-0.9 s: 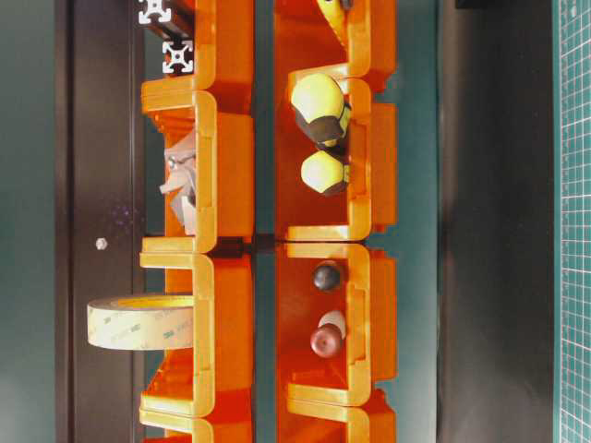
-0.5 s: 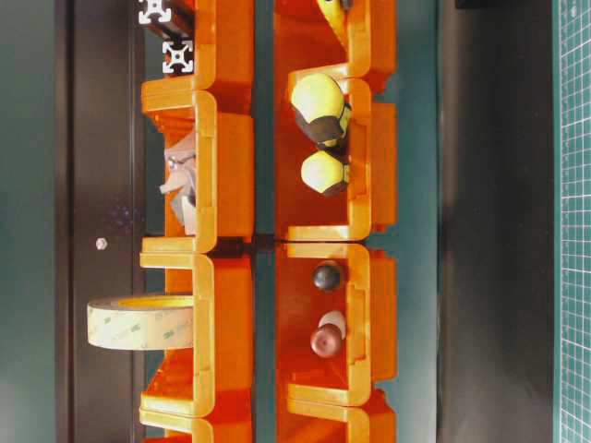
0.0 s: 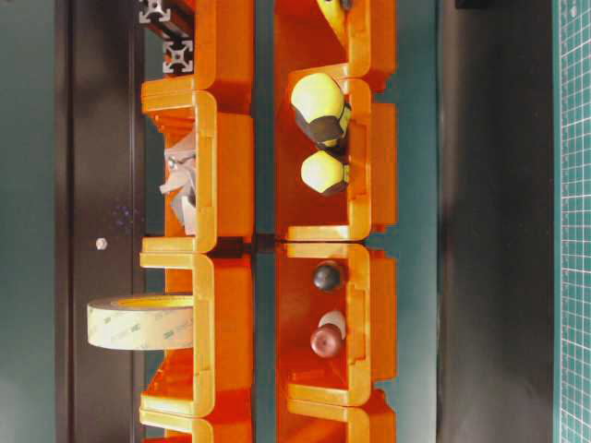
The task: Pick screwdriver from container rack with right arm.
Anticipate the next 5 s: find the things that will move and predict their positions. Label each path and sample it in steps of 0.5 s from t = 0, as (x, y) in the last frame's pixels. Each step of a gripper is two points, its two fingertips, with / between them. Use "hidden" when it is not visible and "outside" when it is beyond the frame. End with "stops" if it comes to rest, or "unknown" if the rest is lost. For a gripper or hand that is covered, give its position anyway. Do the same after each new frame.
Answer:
large yellow and black screwdriver: (321, 111) (321, 111) (321, 111) (321, 111) (321, 111) (321, 111) (314, 109) (270, 97) (226, 86) (168, 50) (242, 39)
black robot gripper: outside (142, 66)/(155, 52) (183, 52)/(217, 43) (221, 63)/(310, 47) (251, 107)/(363, 95) (276, 136)/(393, 126) (272, 138)/(382, 125) (246, 124)/(323, 114) (219, 110)/(265, 102) outside outside

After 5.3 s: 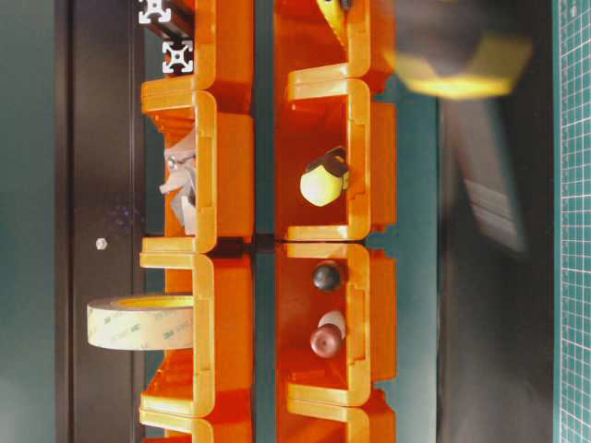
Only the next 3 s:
large yellow and black screwdriver: (456, 69) (510, 152) (564, 234) hidden hidden hidden hidden
black robot gripper: outside outside (552, 275)/(582, 262) (561, 264)/(589, 260) (550, 231)/(573, 226) (434, 153)/(476, 136) (293, 66)/(361, 35)

